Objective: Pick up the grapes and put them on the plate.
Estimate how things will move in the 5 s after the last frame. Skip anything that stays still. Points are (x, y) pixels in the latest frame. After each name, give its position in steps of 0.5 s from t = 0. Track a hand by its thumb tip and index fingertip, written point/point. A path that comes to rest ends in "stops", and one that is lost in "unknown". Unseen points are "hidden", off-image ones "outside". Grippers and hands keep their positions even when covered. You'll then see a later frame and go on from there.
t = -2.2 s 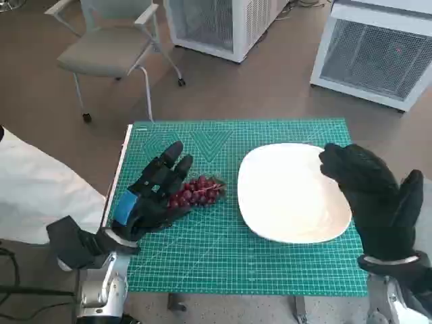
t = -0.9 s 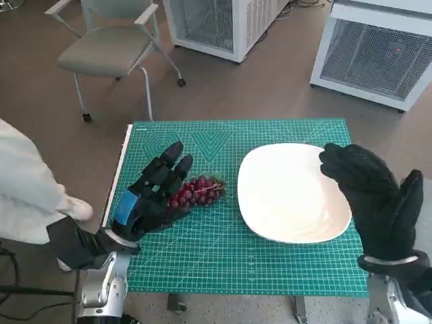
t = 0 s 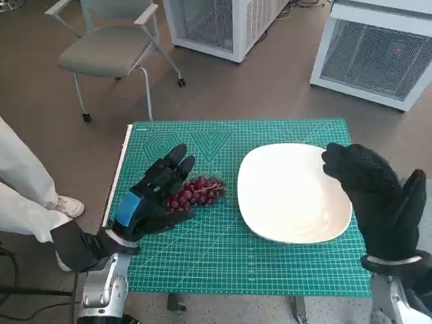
left black-gloved robot hand: (193, 213)/(192, 157) (197, 213)/(193, 152) (199, 218)/(204, 155) (205, 220)/(214, 159) (205, 215)/(217, 158) (203, 212)/(214, 162) (202, 209)/(210, 167) (201, 207)/(207, 171) (200, 205)/(207, 172) (200, 203)/(207, 174) (199, 201)/(207, 176)

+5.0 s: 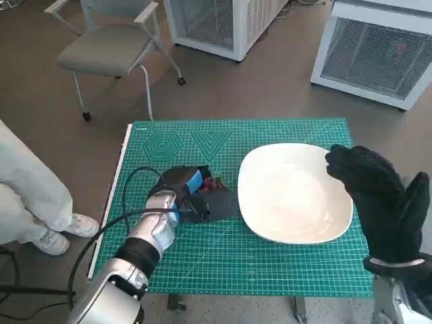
bunch of red grapes: (190, 193) (189, 191) (188, 190) (190, 178) (193, 165) (193, 161) (244, 159) (284, 162) (298, 173) (304, 182) (307, 197)
left black-gloved robot hand: (199, 201)/(207, 176) (198, 199)/(206, 174) (197, 198)/(205, 172) (200, 187)/(208, 157) (204, 176)/(212, 140) (205, 174)/(214, 134) (256, 174)/(268, 132) (296, 178)/(311, 136) (309, 187)/(327, 148) (312, 192)/(332, 151) (310, 195)/(335, 149)
right black-gloved robot hand: (423, 173)/(336, 146) (422, 173)/(336, 146) (422, 173)/(336, 146) (422, 172)/(335, 146) (422, 170)/(335, 145) (423, 169)/(336, 144) (429, 177)/(342, 143) (431, 187)/(350, 145) (431, 195)/(356, 148) stops

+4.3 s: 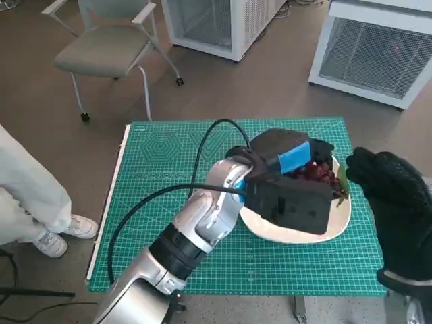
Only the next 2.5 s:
bunch of red grapes: (302, 176) (305, 191) (308, 206) stops
left black-gloved robot hand: (313, 190)/(331, 152) (311, 193)/(334, 150) (309, 196)/(337, 148) (298, 180)/(313, 117) (249, 169)/(257, 101) (198, 174)/(207, 128)

